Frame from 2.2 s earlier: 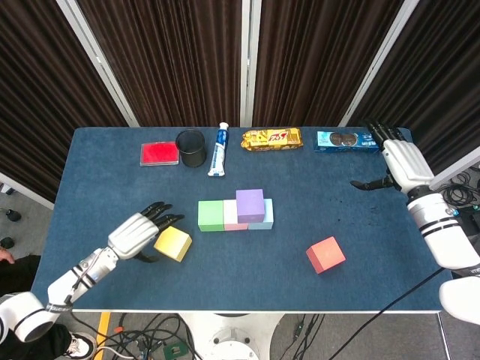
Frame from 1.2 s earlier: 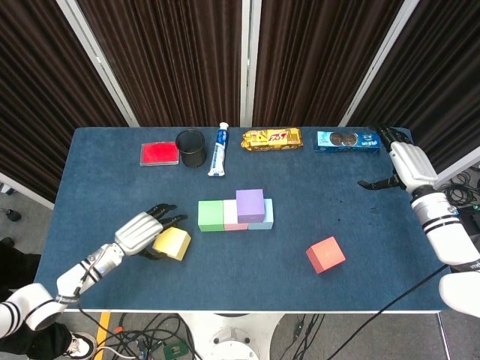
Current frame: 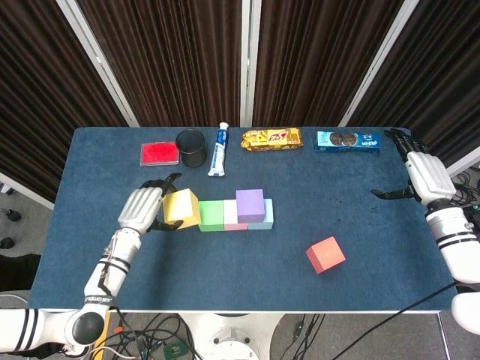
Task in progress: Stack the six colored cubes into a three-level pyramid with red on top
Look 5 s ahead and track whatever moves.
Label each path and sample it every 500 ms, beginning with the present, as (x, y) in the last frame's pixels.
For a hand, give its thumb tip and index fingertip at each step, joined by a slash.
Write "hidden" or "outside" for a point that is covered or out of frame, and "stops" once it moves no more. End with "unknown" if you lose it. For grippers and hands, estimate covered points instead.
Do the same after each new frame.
yellow cube: (181, 209) (191, 205) (204, 207) (210, 206) (215, 206) (218, 206) (219, 207) (220, 207) stops
left robot hand: (182, 221)/(181, 174) (193, 219)/(194, 173) (206, 220)/(208, 174) (212, 218)/(214, 173) (216, 218)/(220, 174) (220, 218)/(224, 174) (220, 219)/(225, 175) (222, 219)/(228, 175) stops
right robot hand: (371, 191)/(384, 131) (374, 195)/(388, 136) (382, 198)/(397, 139) (385, 199)/(400, 141) (387, 200)/(402, 142) (386, 200)/(401, 142) (387, 201)/(402, 144) (387, 202)/(402, 145) stops

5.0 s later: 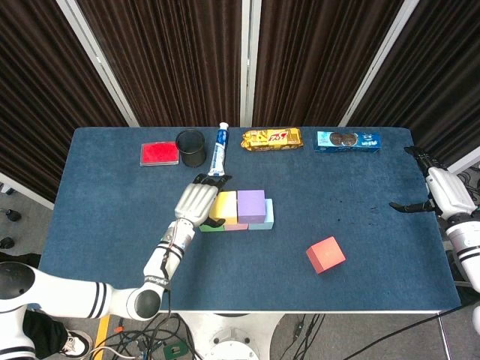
left robot hand: (225, 220)/(232, 176) (225, 218)/(231, 175) (224, 218)/(231, 175) (225, 220)/(232, 178) (225, 222)/(232, 179) (221, 223)/(229, 181) (190, 222)/(195, 179) (120, 218)/(115, 173) (87, 219)/(76, 173) (85, 222)/(72, 176) (84, 223)/(69, 177)
right robot hand: (389, 203)/(404, 148) (389, 204)/(404, 148) (388, 205)/(403, 150) (388, 205)/(402, 151) (388, 206)/(403, 151) (390, 206)/(405, 151) (382, 218)/(388, 165) (358, 250)/(341, 201) (341, 266)/(310, 222) (339, 271)/(304, 232) (334, 265)/(302, 226)

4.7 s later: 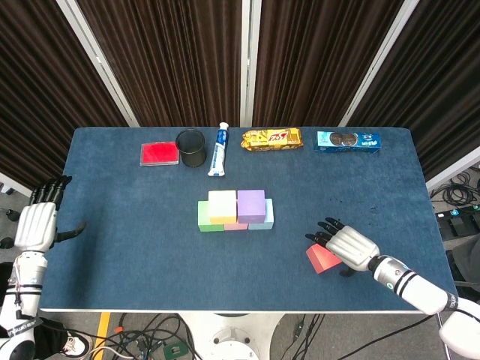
red cube: (325, 255) (319, 246) (305, 203) (251, 197) (241, 196) (238, 195) stops
left robot hand: (85, 223)/(71, 177) (83, 223)/(67, 177) (72, 224)/(53, 178) (71, 237)/(47, 191) (70, 238)/(47, 190) (72, 240)/(50, 191) (73, 244)/(58, 194) (75, 245)/(60, 195) (74, 245)/(55, 197) (72, 244)/(52, 196) (71, 243)/(49, 195)
right robot hand: (340, 273)/(305, 236) (330, 259)/(299, 219) (313, 218)/(292, 163) (256, 210)/(235, 157) (243, 209)/(223, 160) (240, 207)/(220, 156) (237, 209)/(218, 158) (238, 210)/(219, 159) (239, 211)/(219, 161) (240, 214)/(219, 164) (241, 218)/(220, 166)

